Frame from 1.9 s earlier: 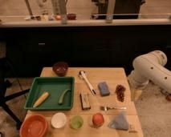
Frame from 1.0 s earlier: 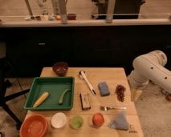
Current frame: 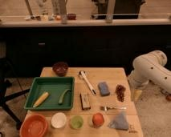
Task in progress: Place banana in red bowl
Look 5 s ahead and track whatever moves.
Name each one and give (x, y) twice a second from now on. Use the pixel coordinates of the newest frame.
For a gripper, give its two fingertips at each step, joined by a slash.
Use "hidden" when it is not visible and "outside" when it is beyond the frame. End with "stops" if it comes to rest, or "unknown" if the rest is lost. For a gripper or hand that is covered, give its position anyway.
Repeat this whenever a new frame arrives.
robot's right gripper: (132, 100)/(127, 80) (128, 99)/(122, 80) (112, 96)/(104, 78) (99, 94)/(89, 77) (92, 95)/(81, 79) (92, 95)/(81, 80) (85, 94)/(73, 79) (67, 94)/(54, 81) (50, 96)/(36, 84) (46, 100)/(31, 89) (47, 101)/(32, 92)

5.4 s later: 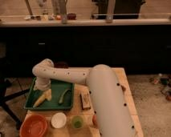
yellow banana: (41, 99) (41, 99) (41, 99) (41, 99) (41, 99) (41, 100) (42, 100) (42, 97) (41, 94) (38, 93) (31, 98)
robot's right gripper: (48, 100)/(34, 91) (48, 100)/(34, 91) (49, 100)/(35, 91) (50, 100)/(36, 92) (49, 100)/(37, 92) (46, 98)/(42, 95) (45, 96)/(44, 96) (46, 94)/(45, 93) (46, 90)/(45, 90) (43, 87)/(42, 87) (34, 92)/(33, 91)

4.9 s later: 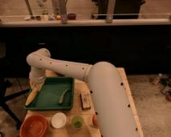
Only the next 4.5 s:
yellow banana: (32, 96) (29, 105) (27, 115) (28, 122) (30, 127) (31, 127) (31, 127) stops
robot's right gripper: (36, 90)/(35, 90) (30, 99)/(29, 99) (29, 108)/(28, 108) (32, 114)/(31, 114) (34, 120)/(32, 120) (34, 122)/(32, 122) (34, 122)/(32, 122) (34, 122)/(32, 122) (40, 124)/(25, 121) (43, 124)/(22, 119)

